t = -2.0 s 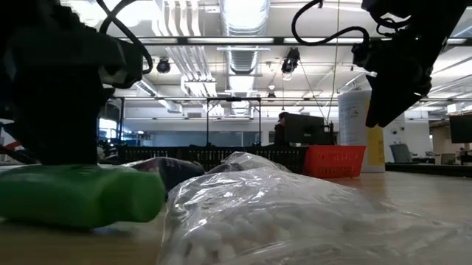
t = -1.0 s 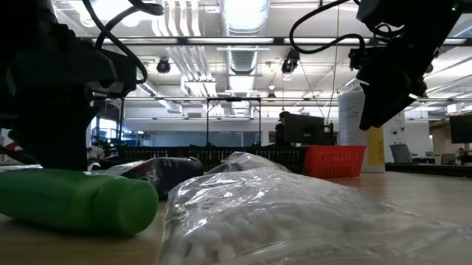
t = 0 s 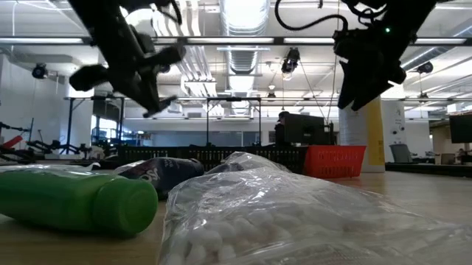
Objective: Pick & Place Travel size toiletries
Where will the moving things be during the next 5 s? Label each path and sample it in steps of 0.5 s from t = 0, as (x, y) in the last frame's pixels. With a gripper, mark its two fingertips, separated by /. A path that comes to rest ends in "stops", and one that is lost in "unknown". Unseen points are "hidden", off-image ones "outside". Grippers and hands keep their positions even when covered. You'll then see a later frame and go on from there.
dark razor: (160, 106) (150, 149) hidden hidden hidden hidden hidden hidden hidden hidden hidden
robot's left gripper: (156, 109)/(158, 108) (158, 152)/(160, 152) (152, 155)/(162, 151) (189, 101)/(198, 94) (183, 88)/(191, 76) (177, 87)/(187, 74) (159, 80)/(168, 64) (95, 97)/(106, 84) (137, 109)/(156, 85) (166, 139)/(184, 131) (175, 169)/(203, 163)
robot's right gripper: (340, 108)/(352, 110) (336, 97)/(351, 101) (338, 99)/(355, 103) (339, 99)/(355, 103) (339, 99)/(356, 103) (341, 100)/(356, 104) (344, 104)/(359, 107) (348, 110)/(361, 111) stops

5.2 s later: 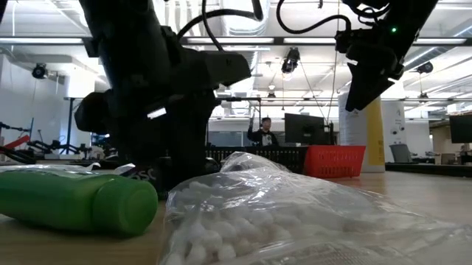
green bottle: (70, 201) (70, 201) (70, 201) (70, 201) (70, 201) (70, 201) (70, 201) (70, 201) (70, 201) (70, 201) (90, 181)
dark blue tube: (167, 175) (187, 144) (221, 114) (214, 137) hidden hidden hidden hidden hidden hidden hidden
robot's left gripper: (170, 188)/(198, 186) (203, 143)/(206, 143) (229, 117)/(232, 116) (217, 140)/(220, 139) (216, 135)/(228, 130) (218, 86)/(230, 76) (205, 81)/(221, 64) (151, 88)/(159, 74) (71, 121)/(31, 107) (81, 127)/outside (81, 191)/outside
robot's right gripper: (348, 111)/(358, 110) (351, 114)/(360, 112) (353, 115)/(362, 113) (360, 117)/(370, 115) (359, 117)/(371, 115) (364, 119)/(373, 119) (367, 124)/(368, 129) (343, 109)/(360, 130) (354, 118)/(388, 142) stops

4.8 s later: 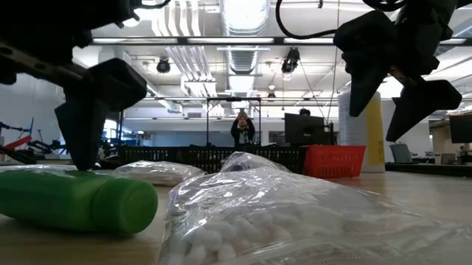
green bottle: (70, 201) (120, 152) (170, 103) (219, 70) (247, 61) (256, 59) (258, 58) (258, 59) (259, 60) (274, 77) (307, 96)
robot's left gripper: (86, 164)/outside (76, 211)/outside (115, 154)/(90, 151) (199, 85)/(200, 80) (227, 84)/(231, 81) (239, 74)/(243, 71) (241, 74)/(245, 71) (240, 76)/(244, 72) (240, 76)/(244, 72) (230, 87)/(234, 83) (176, 101)/(172, 98)
robot's right gripper: (355, 117)/(390, 141) (356, 117)/(389, 141) (352, 100)/(382, 132) (293, 41)/(317, 88) (276, 31)/(297, 77) (264, 35)/(284, 79) (258, 33)/(277, 74) (261, 42)/(273, 68) (264, 48)/(270, 62) (273, 68)/(280, 78) (312, 89)/(321, 95)

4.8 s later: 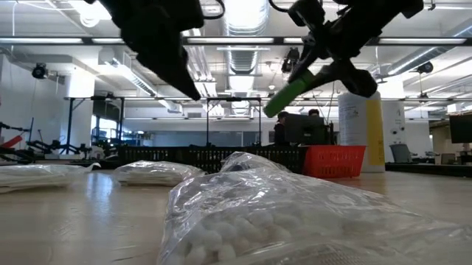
green bottle: (288, 93) (325, 100) (323, 115) (328, 135) (331, 139) (334, 143) (335, 145) (335, 145) (333, 149) (331, 152) (326, 149)
robot's left gripper: (198, 97)/(196, 94) (152, 112)/(151, 106) (157, 112)/(163, 97) (157, 111)/(165, 95) (158, 112)/(166, 97) (156, 114)/(164, 100) (155, 115)/(163, 101) stops
robot's right gripper: (290, 84)/(297, 92) (332, 87)/(340, 90) (320, 105)/(323, 107) (330, 127)/(329, 130) (329, 130)/(327, 134) (322, 133)/(318, 137) (328, 131)/(327, 134) (330, 138)/(315, 140) (348, 154)/(328, 154) (334, 151)/(327, 151) (315, 136)/(319, 137)

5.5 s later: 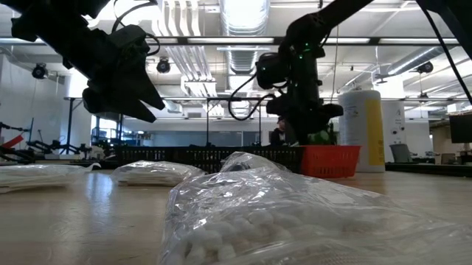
green bottle: (322, 145) (324, 158) hidden hidden hidden hidden hidden hidden hidden hidden hidden
silver-gray tube: (233, 175) (233, 175) (233, 175) (233, 175) (233, 175) (233, 175) (231, 175) (231, 172) (239, 155) (238, 126) (231, 104)
robot's left gripper: (153, 117)/(163, 104) (153, 117)/(162, 105) (150, 120)/(159, 105) (188, 109)/(203, 90) (215, 139)/(248, 129) (217, 167)/(256, 163) (220, 181)/(255, 178) (227, 182)/(246, 182) (251, 158)/(273, 153) (257, 135)/(277, 129) (223, 102)/(238, 101)
robot's right gripper: (304, 149)/(314, 149) (307, 147)/(318, 147) (315, 101)/(328, 103) (367, 88)/(385, 96) (386, 75)/(400, 89) (387, 72)/(398, 87) (387, 72)/(398, 87) (387, 74)/(396, 88) (390, 74)/(394, 87) stops

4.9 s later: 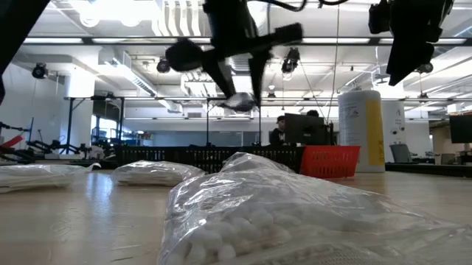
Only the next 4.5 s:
silver-gray tube: (237, 103) (204, 106) (204, 139) hidden hidden hidden hidden hidden hidden hidden
clear bag of cotton swabs: (33, 177) (33, 177) (33, 177) (33, 177) (33, 177) (33, 177) (33, 177) (33, 177) (31, 174) (78, 176)
robot's left gripper: (236, 111)/(252, 108) (207, 106)/(217, 106) (207, 134)/(217, 135) (195, 144)/(211, 147) (217, 106)/(232, 104) (108, 111)/(127, 113) (47, 130)/(72, 138) (12, 145)/(42, 149) outside/(27, 179) (70, 184)/(94, 180)
robot's right gripper: (389, 75)/(391, 86) (383, 78)/(389, 91) (376, 90)/(390, 100) (369, 93)/(383, 102) (368, 93)/(383, 103) (367, 92)/(380, 102) (363, 85)/(375, 102) (364, 64)/(372, 92) (359, 43)/(371, 81) (333, 44)/(358, 90)

